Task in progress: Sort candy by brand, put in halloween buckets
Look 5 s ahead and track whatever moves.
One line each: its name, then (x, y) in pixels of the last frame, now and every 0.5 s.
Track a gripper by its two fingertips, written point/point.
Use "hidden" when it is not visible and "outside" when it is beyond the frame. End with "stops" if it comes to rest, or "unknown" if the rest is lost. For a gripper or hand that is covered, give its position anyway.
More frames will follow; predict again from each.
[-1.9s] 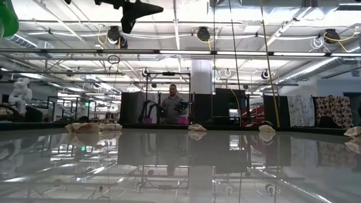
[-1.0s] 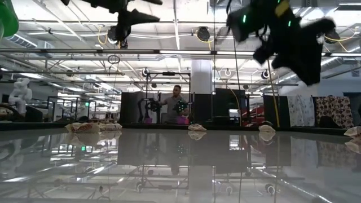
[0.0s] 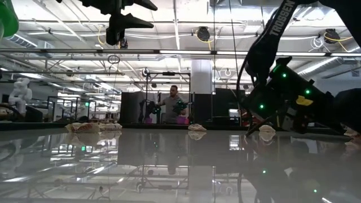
beige wrapped candy bar: (355, 132) (355, 132) (351, 123) (322, 90) hidden hidden hidden hidden hidden hidden hidden
robot's left gripper: (153, 26)/(156, 9) (153, 26)/(157, 10) (153, 26)/(156, 9) (153, 27)/(156, 10) (154, 26)/(155, 11) (155, 25)/(156, 11) (145, 38)/(147, 23) (114, 42)/(116, 30) (100, 50)/(102, 41) (87, 79)/(89, 72) (90, 76)/(92, 68)
robot's right gripper: outside/(347, 131) outside/(348, 139) (348, 133)/(347, 133) (311, 59)/(311, 59) outside outside outside (140, 45)/(142, 48) (106, 99)/(111, 97) (91, 130)/(99, 127) (97, 135)/(101, 135)

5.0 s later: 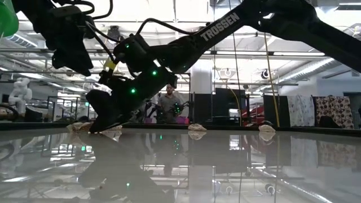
beige wrapped candy bar: (84, 127) (125, 96) hidden hidden hidden hidden hidden hidden hidden hidden hidden
beige wrapped candy bar: (197, 128) (197, 128) (197, 128) (197, 128) (197, 128) (197, 128) (197, 128) (197, 128) (197, 128) (198, 127) (198, 119)
robot's left gripper: (90, 76)/(92, 68) (97, 71)/(99, 62) (114, 53)/(115, 43) (126, 43)/(127, 31) (136, 44)/(138, 31) (137, 48)/(138, 35) (133, 42)/(131, 26) (133, 50)/(133, 36) (135, 65)/(138, 56) (133, 67)/(136, 58) (130, 70)/(133, 61)
robot's right gripper: (97, 135)/(101, 135) (139, 96)/(139, 96) outside outside outside outside outside (204, 62)/(208, 69) (191, 99)/(197, 101) (195, 130)/(203, 132) (203, 131)/(203, 131)

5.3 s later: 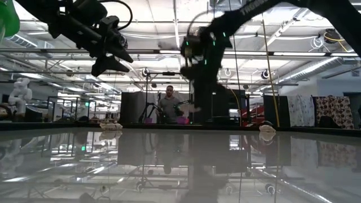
beige wrapped candy bar: (199, 109) (214, 58) hidden hidden hidden hidden hidden hidden hidden hidden hidden
robot's left gripper: (129, 70)/(132, 61) (122, 75)/(125, 66) (114, 71)/(115, 58) (112, 70)/(112, 58) (120, 71)/(123, 63) (125, 70)/(128, 62) (124, 70)/(128, 62) (100, 88)/(108, 80) (72, 102)/(82, 100) (96, 122)/(105, 121) (105, 133)/(114, 132)
robot's right gripper: (196, 109)/(196, 109) (234, 52)/(234, 52) outside outside outside outside (283, 19)/(288, 30) (153, 72)/(155, 78) (136, 94)/(140, 98) (149, 92)/(152, 96) (161, 100)/(164, 103)

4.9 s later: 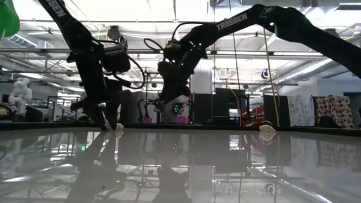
white wrapped candy bar: (113, 126) (120, 126) (133, 80) (135, 30) (160, 31) (195, 27) hidden hidden hidden hidden hidden
robot's left gripper: (105, 131)/(115, 130) (112, 130)/(113, 130) (131, 83)/(132, 83) (115, 36)/(115, 36) (139, 40)/(139, 40) (197, 23)/(197, 23) outside outside outside outside outside
robot's right gripper: (160, 100)/(163, 103) (167, 103)/(170, 106) (189, 86)/(190, 92) (192, 35)/(195, 41) outside/(205, 4) outside outside outside outside outside outside

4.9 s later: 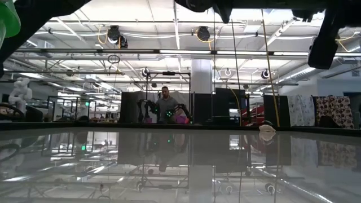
white wrapped candy bar: (267, 129) (267, 129) (267, 129) (267, 129) (267, 129) (267, 129) (269, 129) (269, 129) (269, 129) (248, 81) (227, 32)
robot's left gripper: outside outside (206, 49)/(208, 45) (190, 51)/(190, 47) (199, 51)/(200, 47) (199, 51)/(201, 47) (198, 52)/(200, 48) (197, 52)/(199, 49) (193, 53)/(194, 49) (178, 35)/(178, 30) (195, 18)/(193, 11)
robot's right gripper: outside outside outside (243, 74)/(248, 76) (256, 111)/(262, 112) (256, 129)/(262, 129) (259, 124)/(265, 123) (261, 128)/(267, 127) (264, 128)/(264, 128) (238, 98)/(238, 98) (219, 35)/(219, 35)

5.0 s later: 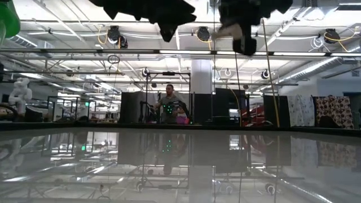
white wrapped candy bar: (227, 32) (219, 10) (214, 9) (214, 10) (213, 17) hidden hidden hidden hidden hidden hidden
robot's left gripper: (195, 18)/(193, 11) (204, 14)/(201, 6) (197, 9)/outside (198, 12)/(197, 7) (199, 14)/(199, 14) (206, 19)/(206, 19) outside outside outside outside outside
robot's right gripper: (219, 35)/(219, 35) (208, 4)/(208, 4) (206, 9)/(206, 9) (205, 10)/(205, 10) (206, 11)/(206, 12) (243, 24)/(243, 36) outside outside outside outside outside

